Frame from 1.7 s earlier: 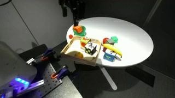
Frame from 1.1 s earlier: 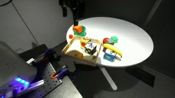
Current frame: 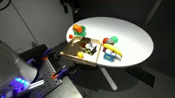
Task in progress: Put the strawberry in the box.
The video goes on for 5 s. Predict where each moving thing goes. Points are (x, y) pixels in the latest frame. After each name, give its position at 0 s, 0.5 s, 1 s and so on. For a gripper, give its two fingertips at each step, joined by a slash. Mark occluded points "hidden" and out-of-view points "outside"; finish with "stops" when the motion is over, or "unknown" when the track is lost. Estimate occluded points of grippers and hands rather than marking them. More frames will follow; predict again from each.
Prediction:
gripper: (75, 17)/(67, 14) (75, 18)/(67, 16) (74, 22)/(67, 21) (73, 23)/(66, 22) (73, 24)/(66, 22) (72, 25)/(65, 23) (71, 27)/(64, 25) (69, 30)/(63, 28) (70, 32)/(64, 31) (71, 35)/(65, 33) (71, 35)/(66, 34)

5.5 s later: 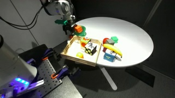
red strawberry: (71, 36) (71, 36) (71, 35) (70, 33) (70, 33) (72, 36) (74, 39) (76, 41) (76, 43) stops
gripper: (72, 36)/(67, 35) (72, 38)/(68, 37) (73, 37)/(69, 36) (71, 34)/(68, 33) (73, 35)/(69, 34) (75, 39)/(72, 38) (76, 42)/(73, 41) (78, 42)/(75, 41) (79, 41)/(73, 39) (79, 37)/(72, 35) (76, 33)/(70, 31)

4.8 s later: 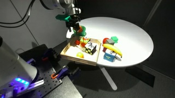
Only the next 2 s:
gripper: (77, 34)/(71, 32) (75, 30)/(69, 28) (75, 23)/(69, 20) (73, 18)/(67, 16) (72, 13)/(65, 12)

